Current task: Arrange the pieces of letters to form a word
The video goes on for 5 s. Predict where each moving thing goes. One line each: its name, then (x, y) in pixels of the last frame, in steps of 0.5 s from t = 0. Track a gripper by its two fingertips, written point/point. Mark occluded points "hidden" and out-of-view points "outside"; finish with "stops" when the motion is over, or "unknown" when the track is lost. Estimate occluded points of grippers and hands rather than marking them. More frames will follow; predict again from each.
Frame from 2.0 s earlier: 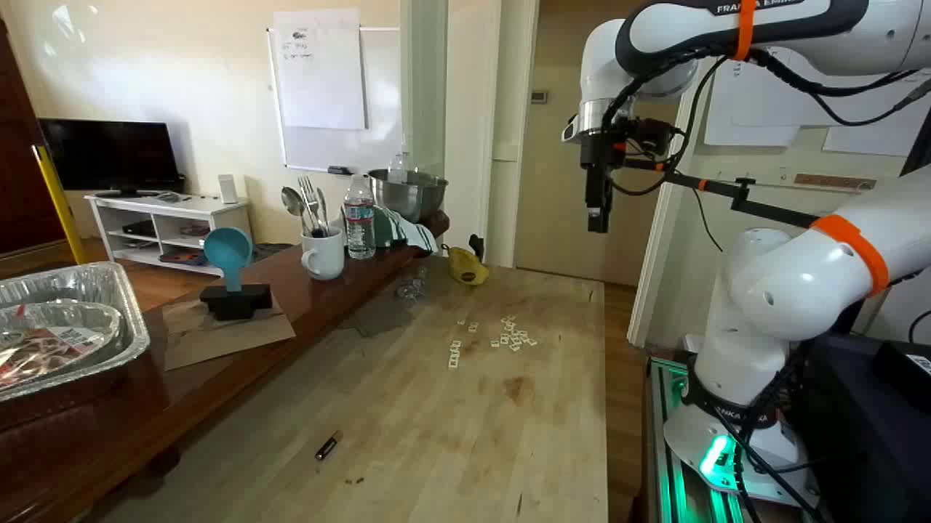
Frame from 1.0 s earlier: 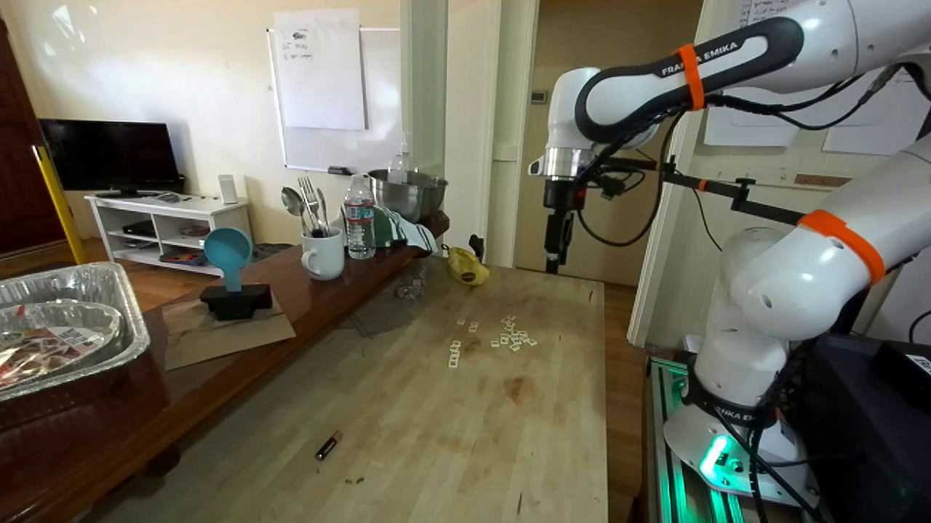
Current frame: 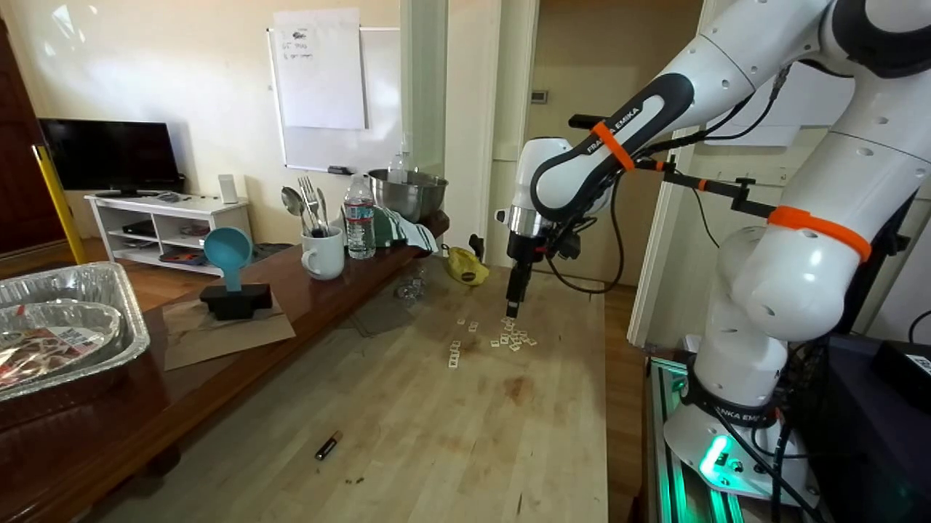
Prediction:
gripper: (518, 301)/(512, 316) (520, 312)/(514, 328) (510, 333)/(506, 341) (498, 341)/(497, 341) stops

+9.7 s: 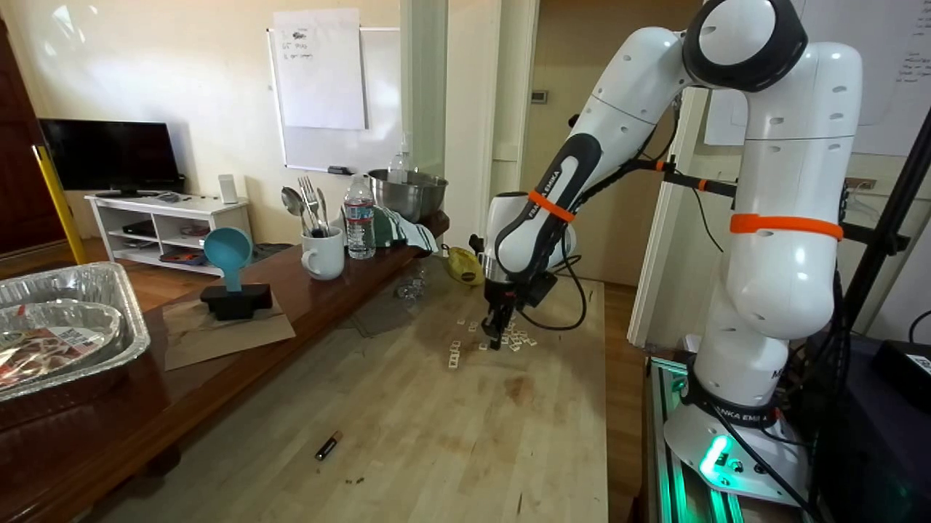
gripper: (495, 347)/(495, 347) (497, 343)/(497, 343) (494, 341)/(494, 341) (486, 343)/(486, 343) (483, 342)/(483, 343) (482, 347)/(482, 347) (483, 346)/(482, 346) (483, 344)/(483, 344) (485, 340)/(486, 341) (490, 339)/(490, 339) (492, 323)/(492, 323)

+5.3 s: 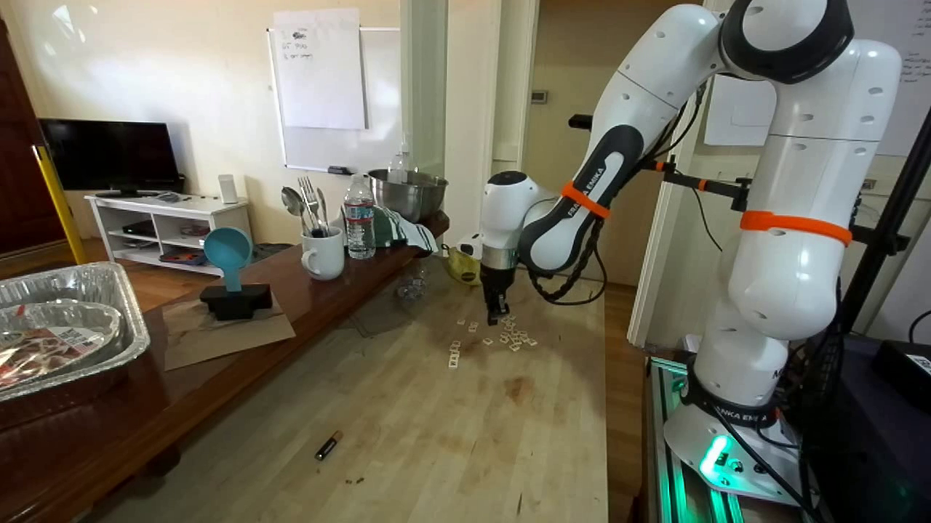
small cream letter tile: (487, 341) (487, 341) (487, 341) (484, 340) (477, 339) (472, 338) stops
gripper: (492, 323)/(492, 323) (490, 330)/(490, 331) (487, 337)/(487, 338) (483, 338)/(483, 338) (476, 335)/(476, 336) (470, 335)/(470, 335) (467, 336)/(468, 336) (467, 329)/(467, 329) (470, 335)/(470, 335) stops

